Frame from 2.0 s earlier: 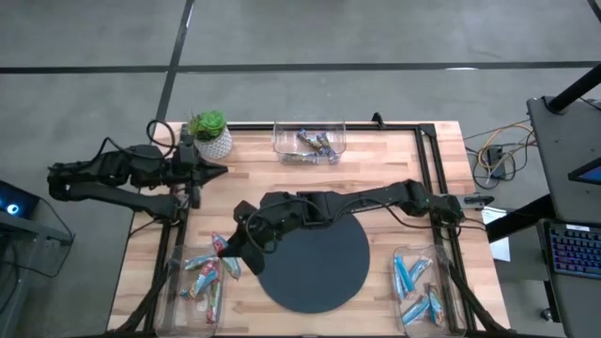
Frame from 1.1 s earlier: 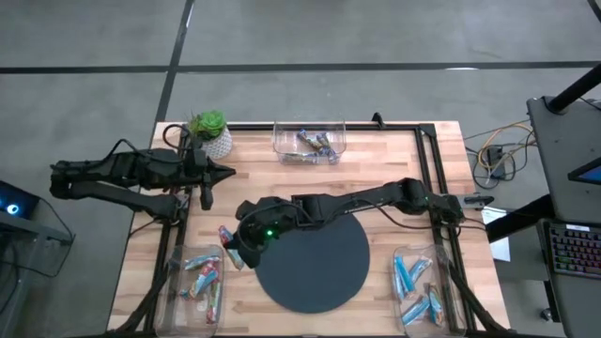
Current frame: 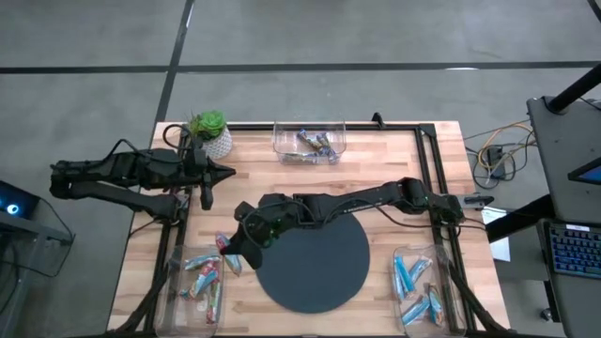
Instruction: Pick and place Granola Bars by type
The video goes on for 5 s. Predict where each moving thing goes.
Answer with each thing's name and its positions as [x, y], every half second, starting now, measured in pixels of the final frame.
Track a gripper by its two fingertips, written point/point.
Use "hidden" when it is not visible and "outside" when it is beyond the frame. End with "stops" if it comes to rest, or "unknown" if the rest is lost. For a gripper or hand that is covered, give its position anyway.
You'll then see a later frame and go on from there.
blue and red wrapped granola bar: [228, 254] [232, 254] [231, 249] [236, 240] [241, 232] [255, 196] [256, 190] [258, 188] [258, 185] stops
robot's left gripper: [236, 171]/[236, 171] [236, 174]/[236, 174] [230, 169]/[230, 169] [231, 172]/[231, 172] [229, 166]/[229, 166] [237, 151]/[238, 160] [246, 151]/[248, 165] [240, 159]/[239, 172] [250, 168]/[249, 181] [256, 168]/[255, 182] [259, 167]/[258, 181]
robot's right gripper: [221, 251]/[222, 249] [225, 252]/[225, 250] [225, 247]/[226, 245] [223, 247]/[224, 245] [234, 232]/[234, 229] [249, 192]/[250, 189] [252, 187]/[252, 184] [254, 185]/[255, 182] [252, 181]/[253, 179] stops

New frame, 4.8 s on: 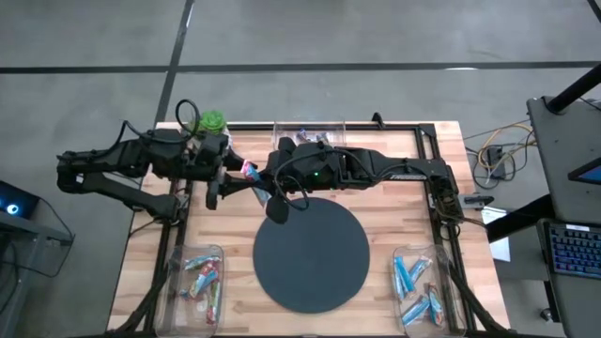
blue and red wrapped granola bar: [256, 183] [256, 183] [255, 183] [255, 182] [256, 181] [246, 183] [220, 198] [202, 233] [200, 260] [206, 270] [212, 272]
robot's left gripper: [258, 168]/[258, 182] [259, 168]/[259, 177] [259, 170]/[259, 175] [259, 170]/[259, 175] [259, 168]/[259, 171] [251, 167]/[252, 170] [226, 185]/[227, 188] [205, 223]/[206, 225] [199, 253]/[201, 255] [199, 271]/[201, 272] [193, 268]/[199, 273]
robot's right gripper: [251, 181]/[251, 179] [251, 181]/[252, 178] [251, 181]/[251, 178] [251, 181]/[251, 178] [251, 184]/[252, 177] [261, 180]/[265, 166] [285, 180]/[289, 167] [292, 193]/[297, 182] [296, 198]/[301, 187] stops

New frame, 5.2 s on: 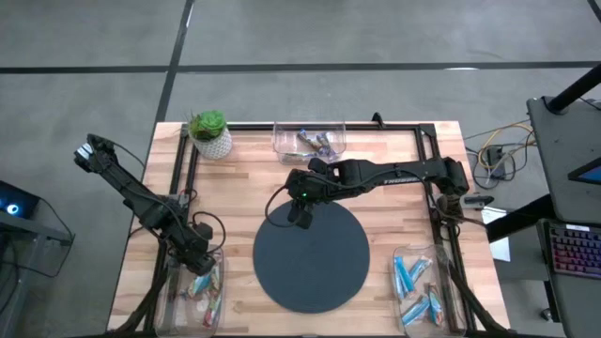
robot's left gripper: [192, 268]/[199, 274] [186, 270]/[193, 276] [185, 270]/[192, 277] [177, 273]/[188, 282] [172, 276]/[183, 285] [200, 274]/[201, 275] [253, 239]/[253, 239] [266, 200]/[266, 200] [267, 194]/[267, 194] stops
robot's right gripper: [292, 200]/[297, 189] [290, 200]/[295, 189] [287, 200]/[292, 188] [286, 199]/[291, 188] [286, 199]/[291, 188] [287, 205]/[291, 193] [288, 204]/[289, 195] [308, 183]/[308, 183] [327, 179]/[327, 179] [340, 187]/[340, 187] [347, 190]/[347, 190]

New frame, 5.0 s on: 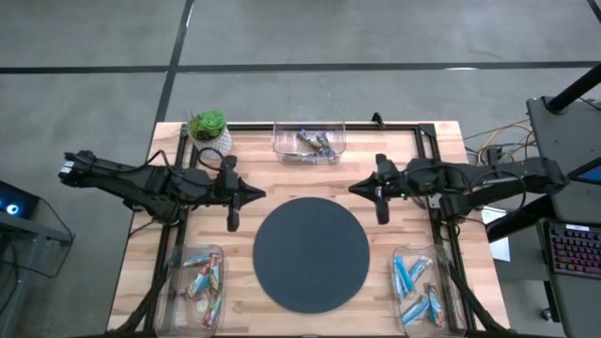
robot's left gripper: [266, 193]/[266, 193] [259, 193]/[259, 193] [248, 193]/[248, 193] [244, 199]/[244, 199] [240, 205]/[240, 205] [237, 213]/[237, 213] [235, 226]/[235, 226] stops
robot's right gripper: [347, 190]/[347, 190] [362, 193]/[362, 193] [372, 195]/[372, 195] [378, 195]/[378, 195] [378, 196]/[378, 196] [378, 197]/[378, 197] [379, 200]/[379, 200] [378, 201]/[378, 201] [382, 209]/[382, 209] [383, 212]/[383, 212] [380, 214]/[380, 214]

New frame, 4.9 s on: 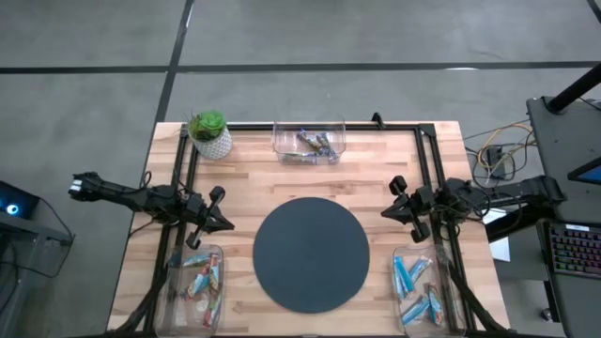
robot's left gripper: [236, 230]/[236, 230] [237, 231]/[237, 231] [235, 231]/[235, 231] [233, 231]/[233, 231] [233, 231]/[233, 231] [234, 231]/[234, 231] [234, 231]/[234, 231] [235, 227]/[235, 227] [238, 218]/[238, 218] [239, 210]/[239, 210] [241, 198]/[241, 198]

